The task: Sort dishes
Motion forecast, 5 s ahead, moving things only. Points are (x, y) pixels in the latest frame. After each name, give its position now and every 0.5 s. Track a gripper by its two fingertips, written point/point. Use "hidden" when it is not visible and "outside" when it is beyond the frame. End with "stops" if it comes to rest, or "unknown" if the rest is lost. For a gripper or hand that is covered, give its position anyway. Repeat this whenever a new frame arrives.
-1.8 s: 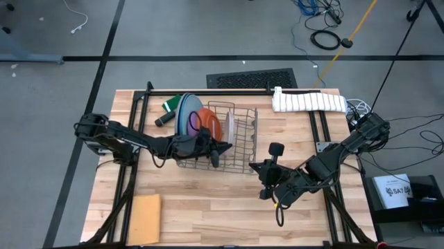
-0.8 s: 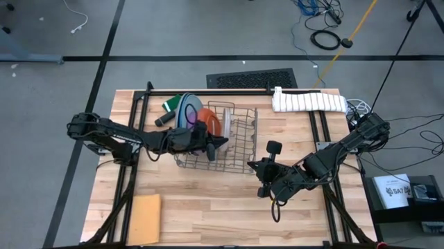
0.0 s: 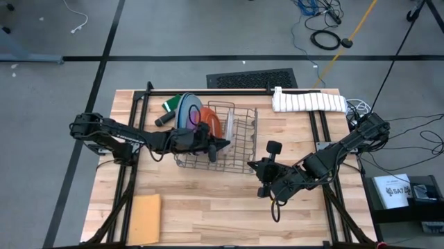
robot's left gripper: (229, 141)/(230, 142) (229, 141)/(229, 142) (228, 141)/(228, 142) (228, 142)/(230, 144) (228, 142)/(230, 146) (225, 138)/(228, 144) (222, 133)/(227, 140) (220, 130)/(220, 140) (208, 130)/(207, 142) (205, 131)/(205, 144) (204, 130)/(203, 143)
robot's right gripper: (248, 162)/(248, 162) (248, 162)/(248, 162) (248, 162)/(248, 162) (248, 164)/(248, 164) (248, 164)/(248, 164) (248, 164)/(248, 164) (248, 164)/(248, 164) (252, 144)/(253, 139) (252, 136)/(252, 130) (245, 141)/(242, 134) (245, 144)/(243, 140)

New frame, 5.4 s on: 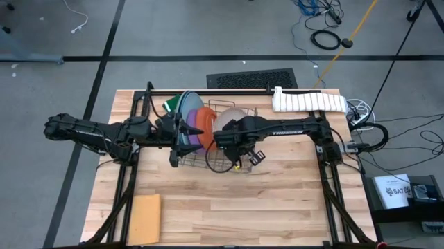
pale pink plate: (231, 129) (227, 133) (224, 138) (225, 140) (226, 138) (227, 133) (227, 128) stops
robot's left gripper: (204, 132)/(203, 145) (214, 144)/(212, 158) (214, 149)/(213, 158) (221, 152)/(220, 158) (222, 155)/(222, 155) (227, 142)/(227, 142) (228, 130)/(228, 130) stops
robot's right gripper: (243, 145)/(243, 145) (236, 151)/(236, 151) (238, 153)/(238, 153) (239, 157)/(239, 157) (240, 153)/(237, 146) (245, 134)/(244, 122) (249, 146)/(247, 133) (251, 159)/(248, 147) (257, 160)/(253, 148) stops

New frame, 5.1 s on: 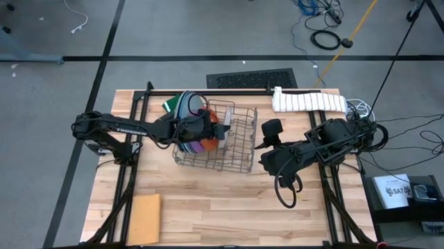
robot's left gripper: (230, 128)/(230, 128) (232, 128)/(232, 128) (233, 127)/(233, 127) (231, 128)/(231, 128) (228, 129)/(228, 129) (226, 132)/(229, 133) (227, 134)/(233, 137) stops
robot's right gripper: (259, 161)/(255, 149) (259, 161)/(255, 149) (259, 161)/(255, 149) (259, 161)/(255, 149) (258, 161)/(255, 149) (258, 161)/(255, 149) (258, 161)/(255, 149) (258, 160)/(255, 148) (241, 141)/(240, 137) (230, 132)/(230, 132) (223, 126)/(223, 126)

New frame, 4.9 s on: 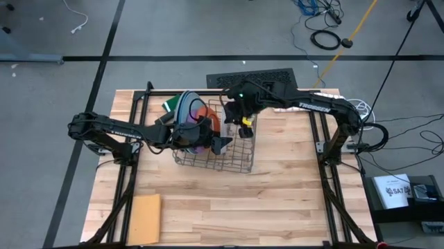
robot's left gripper: (226, 134)/(232, 139) (225, 134)/(232, 139) (225, 134)/(232, 139) (225, 137)/(232, 142) (226, 141)/(228, 143) (226, 143)/(226, 143) (227, 148)/(227, 148) (222, 143)/(222, 143) (221, 139)/(221, 139) (220, 140)/(222, 142) (222, 136)/(226, 141)
robot's right gripper: (225, 124)/(225, 124) (222, 129)/(222, 129) (224, 128)/(224, 128) (226, 128)/(226, 128) (235, 125)/(235, 125) (236, 133)/(236, 133) (237, 133)/(237, 133) (237, 134)/(237, 134) stops

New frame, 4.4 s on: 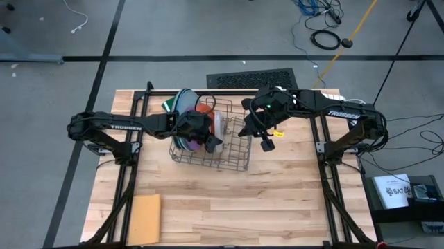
robot's right gripper: (238, 136)/(238, 136) (239, 136)/(239, 136) (239, 136)/(239, 136) (239, 138)/(239, 138) (239, 141)/(239, 141) (240, 142)/(240, 142) (240, 142)/(240, 142) (240, 142)/(240, 142) (240, 142)/(240, 142) (239, 141)/(239, 141) (230, 133)/(228, 126)

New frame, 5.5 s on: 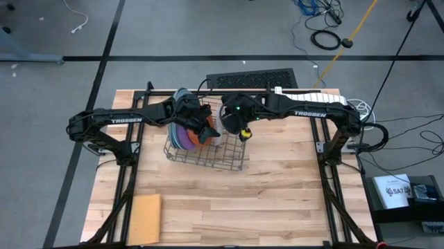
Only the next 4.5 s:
pale pink plate: (218, 125) (218, 125) (217, 127) (215, 129) (214, 130) (214, 130) (213, 130) (213, 131) (213, 131) (212, 134)
robot's left gripper: (219, 136)/(219, 137) (220, 134)/(220, 135) (217, 132)/(219, 135) (214, 127)/(216, 130) (212, 127)/(214, 131) stops
robot's right gripper: (225, 124)/(222, 118) (224, 126)/(220, 118) (221, 129)/(218, 121) (220, 131)/(217, 123) (220, 133)/(217, 124) (220, 134)/(217, 124) (222, 132)/(218, 122) (220, 131)/(214, 122) (215, 131)/(209, 123) (217, 130)/(212, 124)

